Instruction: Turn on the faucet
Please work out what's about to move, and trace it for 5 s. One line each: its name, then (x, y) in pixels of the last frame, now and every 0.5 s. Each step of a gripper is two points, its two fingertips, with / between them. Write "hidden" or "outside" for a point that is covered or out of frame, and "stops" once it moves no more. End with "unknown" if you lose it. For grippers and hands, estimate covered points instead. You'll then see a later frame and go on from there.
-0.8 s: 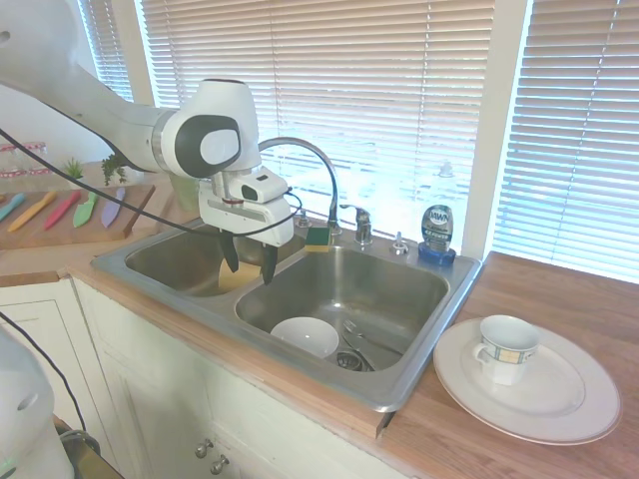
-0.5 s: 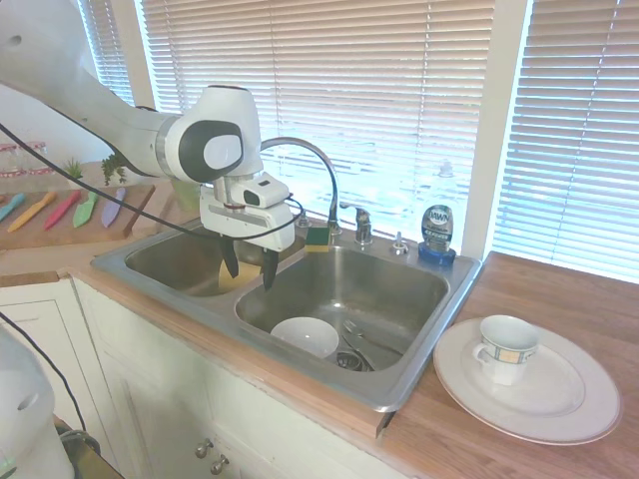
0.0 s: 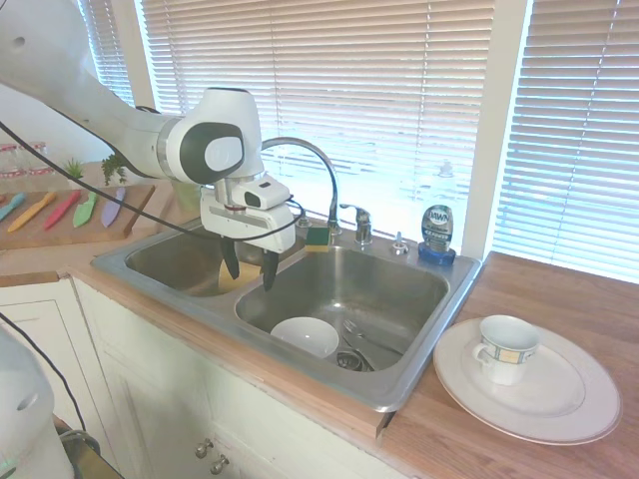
gripper: (270, 289)/(239, 277) (266, 287)/(244, 279) (258, 283)/(251, 281) (274, 263)/(274, 263) (318, 240)/(318, 240) (337, 228)/(337, 228) (349, 216)/(349, 216) (356, 201)/(356, 201) (355, 192)/(355, 192) (353, 203)/(353, 203) (326, 255)/(326, 255)

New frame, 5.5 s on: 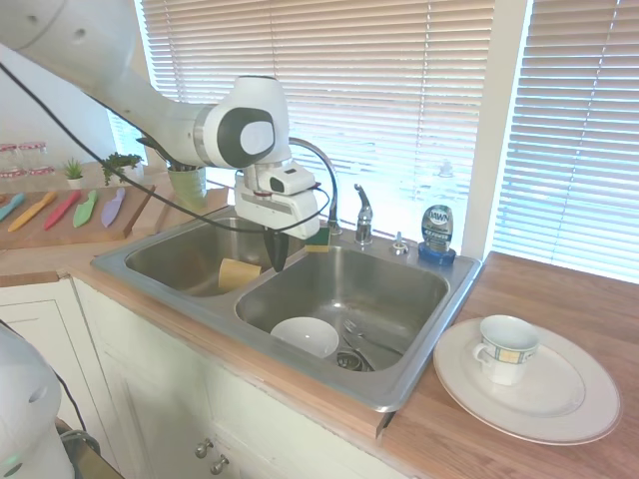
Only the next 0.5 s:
gripper: (281, 269)/(281, 269) (244, 293)/(244, 293)

